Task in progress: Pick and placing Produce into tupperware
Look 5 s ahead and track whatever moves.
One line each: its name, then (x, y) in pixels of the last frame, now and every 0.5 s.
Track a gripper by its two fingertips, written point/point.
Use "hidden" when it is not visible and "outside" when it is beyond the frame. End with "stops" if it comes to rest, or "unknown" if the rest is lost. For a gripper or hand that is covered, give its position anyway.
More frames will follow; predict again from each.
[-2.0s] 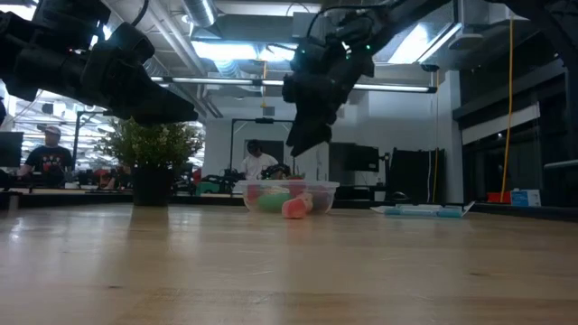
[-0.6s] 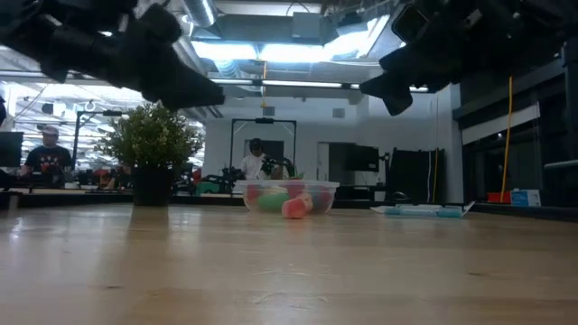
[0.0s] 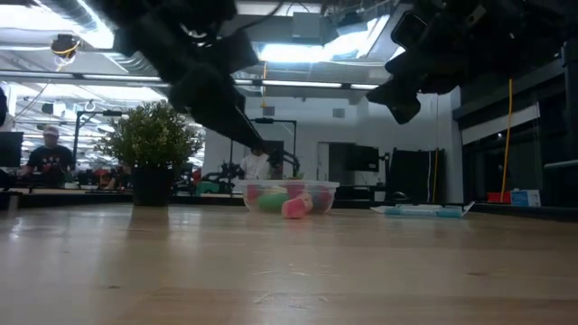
pink-red toy fruit piece: (294, 209) (294, 209) (294, 209) (295, 209) (298, 209) (302, 200) (301, 151) (264, 108) (247, 82) (242, 75) (259, 105)
robot's left gripper: (261, 146)/(257, 147) (285, 181)/(285, 182) (291, 189)/(292, 189) (291, 204)/(293, 205) (293, 219)/(294, 223) (298, 217)/(298, 218) (298, 162)/(297, 162) (260, 118)/(260, 118) (246, 90)/(245, 88) (241, 73)/(239, 70) (256, 115)/(257, 114)
robot's right gripper: (386, 69)/(367, 96) (384, 64)/(364, 88) (390, 48)/(367, 71) (391, 49)/(368, 73) (392, 52)/(369, 75) (393, 54)/(370, 78) (394, 58)/(371, 81) (394, 57)/(371, 80) (393, 53)/(370, 76) (404, 43)/(376, 69) (401, 45)/(374, 70)

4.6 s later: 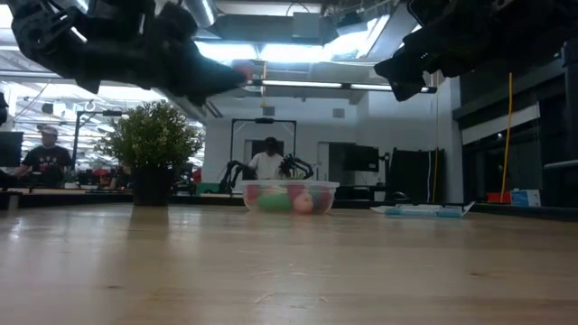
pink-red toy fruit piece: (241, 74) (263, 112) (285, 151) (293, 173) (293, 183) (293, 190) stops
robot's left gripper: (245, 80)/(244, 78) (265, 126)/(266, 126) (284, 158)/(285, 158) (293, 173)/(294, 173) (291, 181)/(292, 181) (293, 187)/(294, 188) (295, 178)/(297, 181) (314, 114)/(313, 107) (240, 68)/(233, 57) (171, 43)/(154, 29) (156, 58)/(139, 43)
robot's right gripper: (404, 43)/(376, 69) (399, 47)/(373, 71) (402, 54)/(376, 78) (403, 56)/(377, 80) (403, 57)/(377, 81) (403, 57)/(377, 81) (404, 60)/(378, 83) (390, 65)/(370, 87) outside/(402, 22) outside/(469, 17) (537, 17)/(488, 41)

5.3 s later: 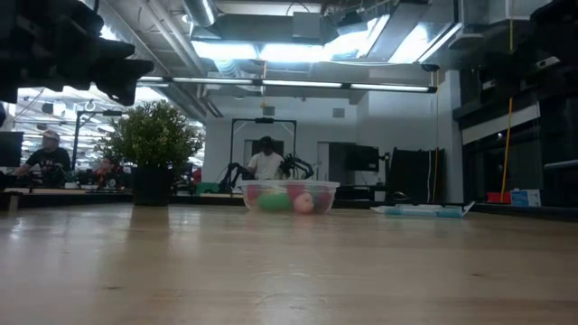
robot's left gripper: (151, 67)/(134, 53) (158, 94)/(146, 83) (165, 91)/(157, 84) (167, 97)/(162, 90) stops
robot's right gripper: (532, 36)/(485, 58) (490, 68)/(460, 83) (470, 82)/(450, 92) (470, 89)/(449, 99) (470, 90)/(450, 106) stops

